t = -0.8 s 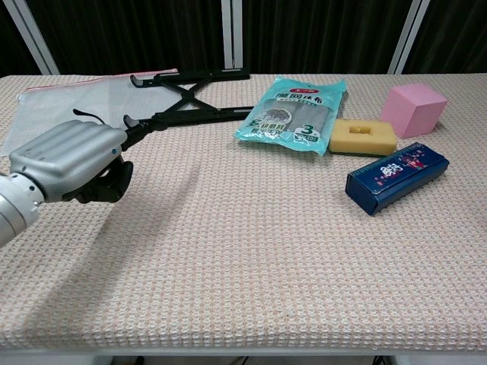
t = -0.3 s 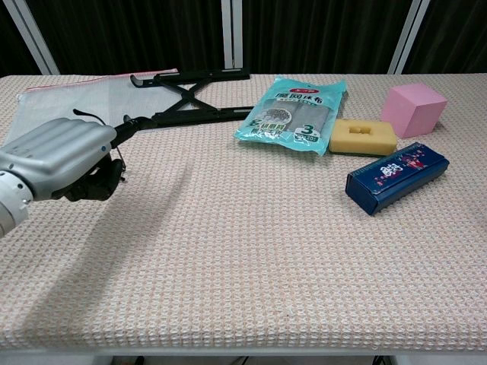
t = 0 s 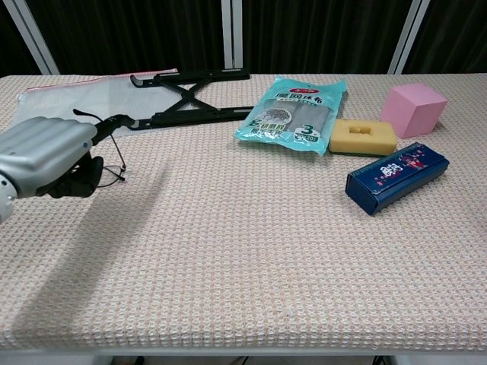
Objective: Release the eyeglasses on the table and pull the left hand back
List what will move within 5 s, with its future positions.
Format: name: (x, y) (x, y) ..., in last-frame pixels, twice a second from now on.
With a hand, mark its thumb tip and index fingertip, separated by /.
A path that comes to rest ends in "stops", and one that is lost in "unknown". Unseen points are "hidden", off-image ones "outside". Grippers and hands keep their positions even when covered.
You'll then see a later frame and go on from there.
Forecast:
black thin-framed eyeglasses: (81, 166) (79, 170) (78, 174) (78, 173) (78, 173) (78, 176) stops
left robot hand: (99, 159)/(132, 122) (44, 181)/(76, 144) (11, 198)/(43, 163) (9, 171)/(40, 135) (28, 185)/(63, 148) (26, 197)/(60, 160) (24, 202)/(56, 166) (30, 190)/(63, 153) (33, 194)/(67, 157) (36, 200)/(69, 164) outside

